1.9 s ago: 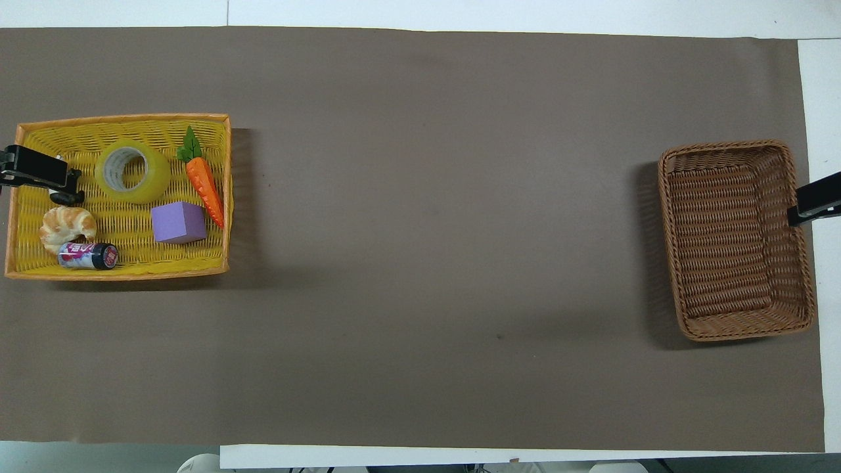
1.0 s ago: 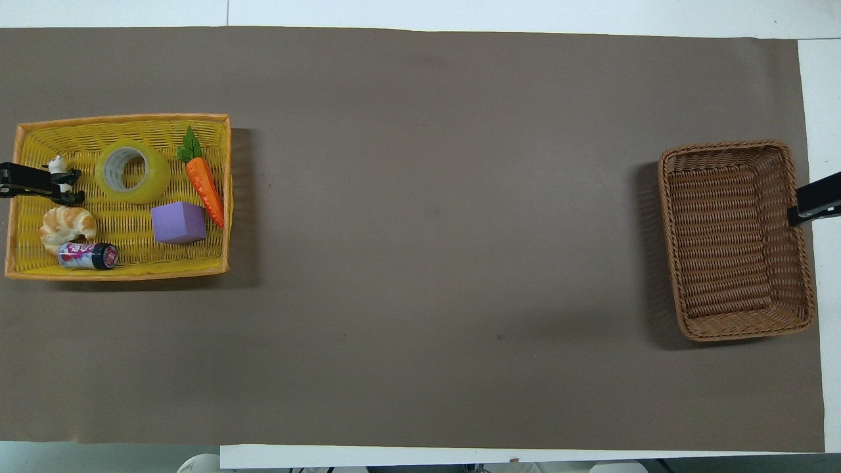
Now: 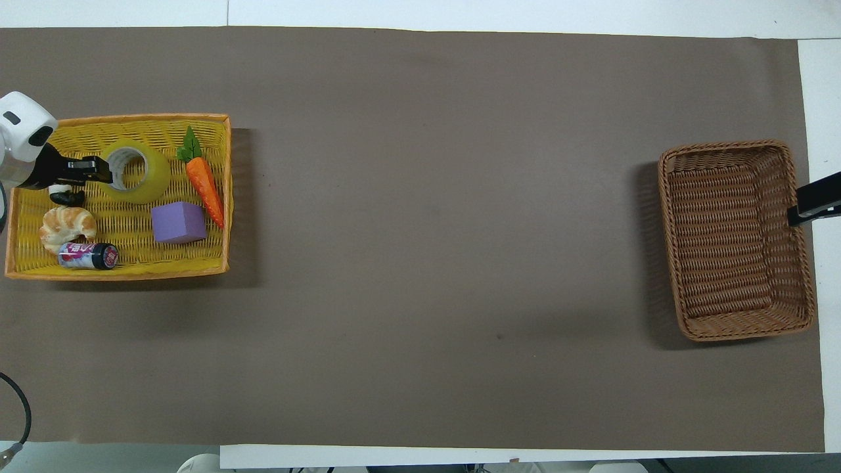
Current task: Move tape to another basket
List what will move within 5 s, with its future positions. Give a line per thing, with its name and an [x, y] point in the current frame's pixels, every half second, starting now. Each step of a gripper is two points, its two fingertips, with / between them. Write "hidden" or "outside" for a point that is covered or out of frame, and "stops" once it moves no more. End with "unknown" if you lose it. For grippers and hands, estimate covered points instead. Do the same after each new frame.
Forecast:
yellow tape roll: [133, 172] [133, 172] [133, 172] [132, 170] [124, 150] [274, 150] [308, 142] [317, 140] [316, 141] [318, 145] [324, 157]
robot's left gripper: [105, 175]/[79, 178] [111, 169]/[86, 172] [124, 174]/[101, 177] [118, 175]/[107, 176] [100, 145]/[88, 147] [284, 166]/[270, 170] [298, 156]/[284, 161] [294, 156]/[280, 161] [295, 157]/[281, 162] [297, 160]/[283, 164] [303, 173]/[289, 177]
robot's right gripper: outside/[794, 218] outside/[794, 218] outside/[794, 218] outside/[794, 218] outside/[794, 218] outside/[793, 221] [768, 216]/[721, 209] [557, 165]/[538, 140] [425, 161]/[404, 128] [391, 172]/[365, 138] [376, 178]/[346, 145]

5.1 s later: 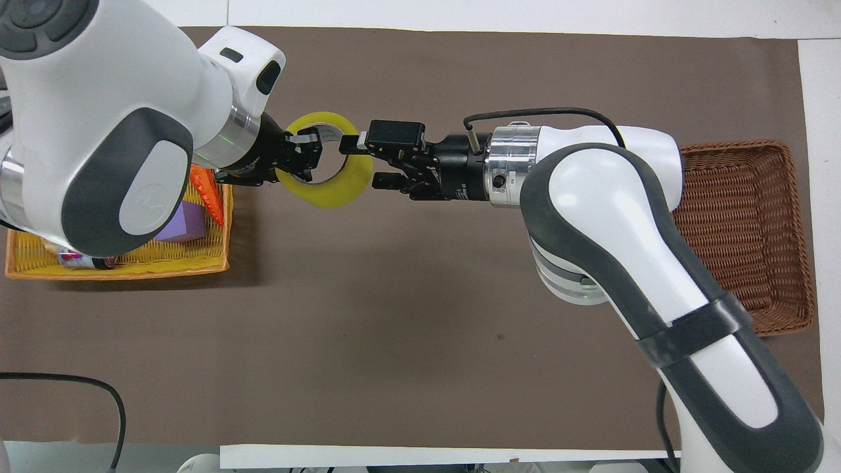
yellow tape roll: [325, 159] [323, 159] [319, 160] [316, 160] [329, 159] [418, 158] [653, 171] [754, 226] [732, 241] [723, 246] [730, 240]
robot's left gripper: [303, 173]/[289, 177] [302, 172]/[288, 176] [298, 173]/[284, 177] [304, 168]/[272, 179] [190, 127]/[128, 151] outside outside outside [7, 157]/outside [5, 170]/outside [15, 176]/outside
robot's right gripper: [376, 178]/[347, 145] [374, 176]/[349, 147] [360, 172]/[343, 153] [357, 175]/[339, 156] [366, 173]/[349, 154] [447, 167]/[432, 151] [685, 183]/[684, 170] [780, 236]/[784, 233] [758, 243]/[759, 244] [748, 250]/[747, 253] [757, 242]/[751, 248]

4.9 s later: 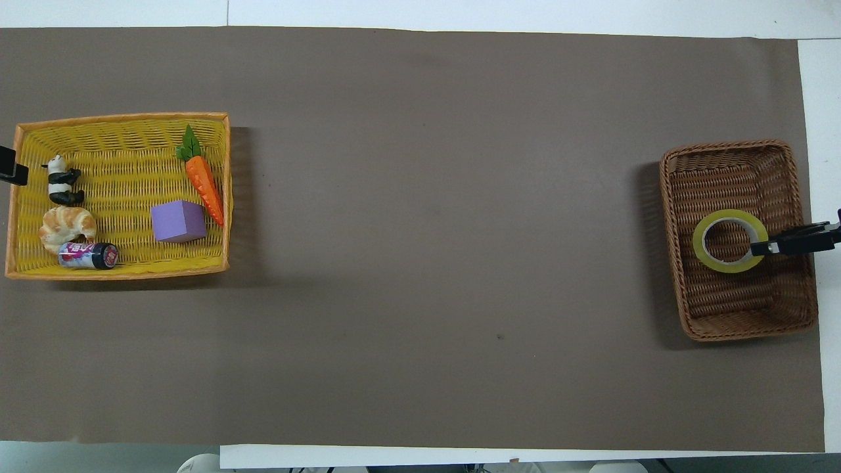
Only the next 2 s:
robot's left gripper: [14, 175]/outside [46, 180]/outside [27, 180]/outside stops
robot's right gripper: [754, 244]/[750, 250] [804, 202]/[775, 221] [835, 193]/[775, 202] outside/[787, 208] outside/[776, 207]

